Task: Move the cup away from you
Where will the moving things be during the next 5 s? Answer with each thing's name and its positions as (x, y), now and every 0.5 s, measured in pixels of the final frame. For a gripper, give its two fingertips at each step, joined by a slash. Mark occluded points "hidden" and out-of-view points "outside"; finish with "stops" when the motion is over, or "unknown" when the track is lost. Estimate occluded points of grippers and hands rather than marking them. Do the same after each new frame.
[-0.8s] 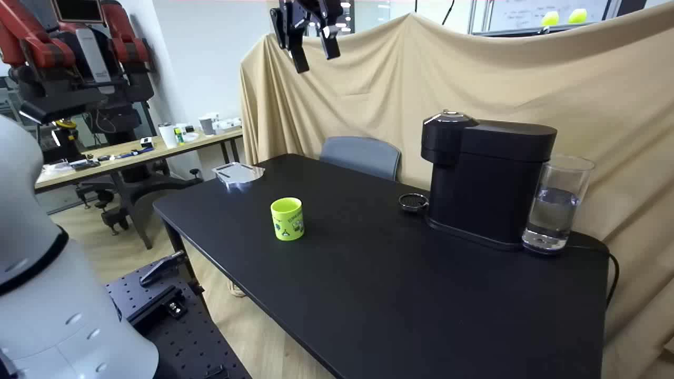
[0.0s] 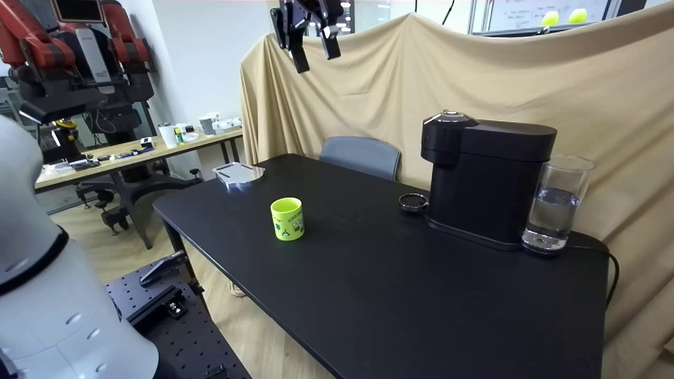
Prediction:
lime green patterned cup: (288, 219) (288, 219) (288, 219) (288, 219) (288, 219) (288, 219) (286, 220) (282, 222) (278, 225) (290, 214) (320, 204)
black two-finger gripper: (302, 72)/(334, 58) (293, 111)/(325, 109) (281, 145)/(312, 147) (271, 175)/(303, 179) (274, 189)/(305, 194) (279, 200)/(306, 206) (282, 209)/(303, 214) (283, 215)/(297, 219) (285, 221)/(290, 224) (297, 212)/(300, 215) (327, 202)/(331, 205)

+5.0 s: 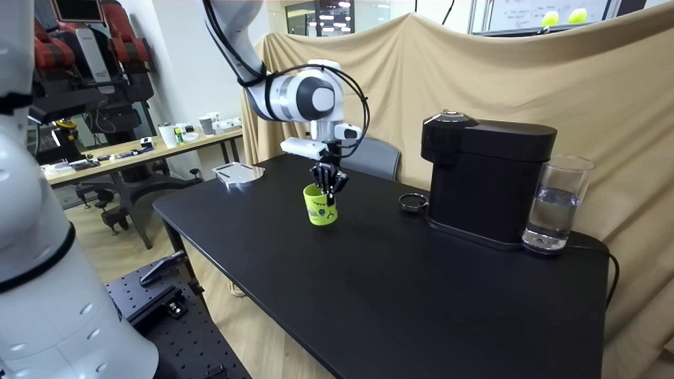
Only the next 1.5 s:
lime green patterned cup: (320, 204) (336, 210) stops
black two-finger gripper: (327, 202)/(331, 205) (343, 209)/(346, 212) (343, 202)/(351, 208) (337, 188)/(357, 197)

